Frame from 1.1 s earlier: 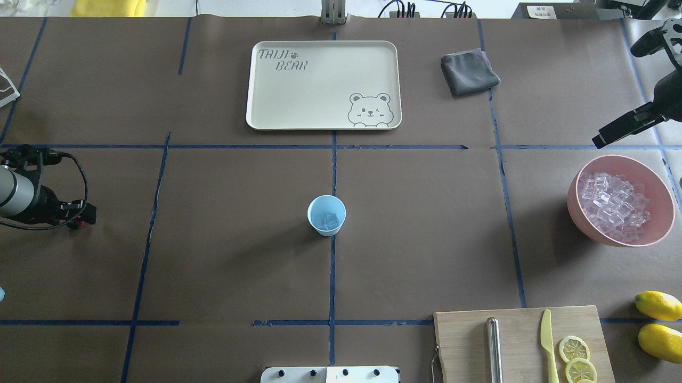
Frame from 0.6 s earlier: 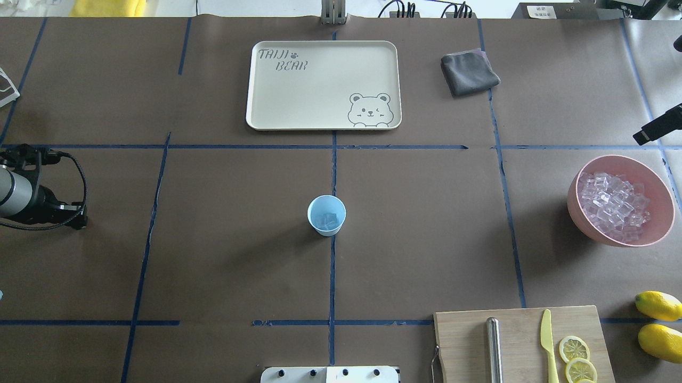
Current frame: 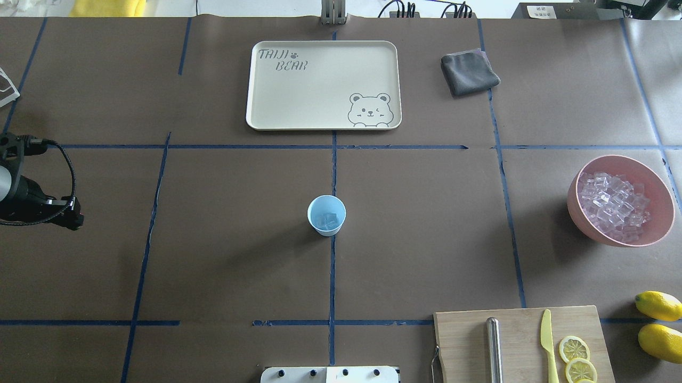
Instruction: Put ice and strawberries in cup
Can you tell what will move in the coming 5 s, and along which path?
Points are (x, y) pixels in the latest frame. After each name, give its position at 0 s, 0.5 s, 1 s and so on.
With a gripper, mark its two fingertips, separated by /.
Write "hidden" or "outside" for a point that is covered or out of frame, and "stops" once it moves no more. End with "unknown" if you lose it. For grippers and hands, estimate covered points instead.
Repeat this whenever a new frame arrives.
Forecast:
red strawberry: hidden (158, 198) (219, 191) (274, 193) (309, 195) (321, 207) (326, 216) stops
robot's left gripper: (71, 222)/(84, 221) (117, 196)/(131, 194) (214, 195)/(227, 190) (270, 197)/(283, 192) (304, 201)/(317, 195) (317, 211)/(329, 206) (311, 214)/(338, 204) (258, 195)/(302, 183) (153, 165)/(202, 167) (36, 140)/(87, 157) outside/(12, 152)

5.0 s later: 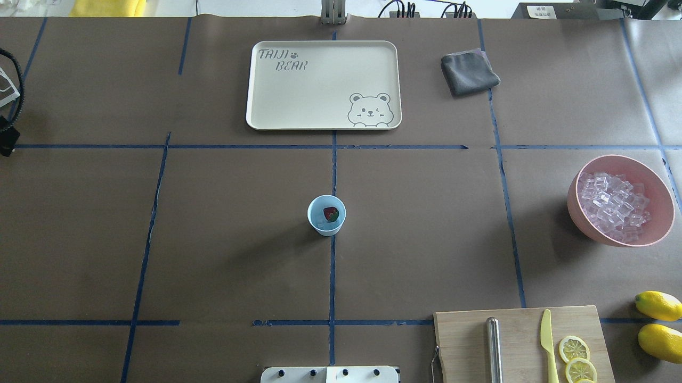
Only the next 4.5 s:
robot's left gripper: outside/(12, 152) outside outside outside outside outside outside stops

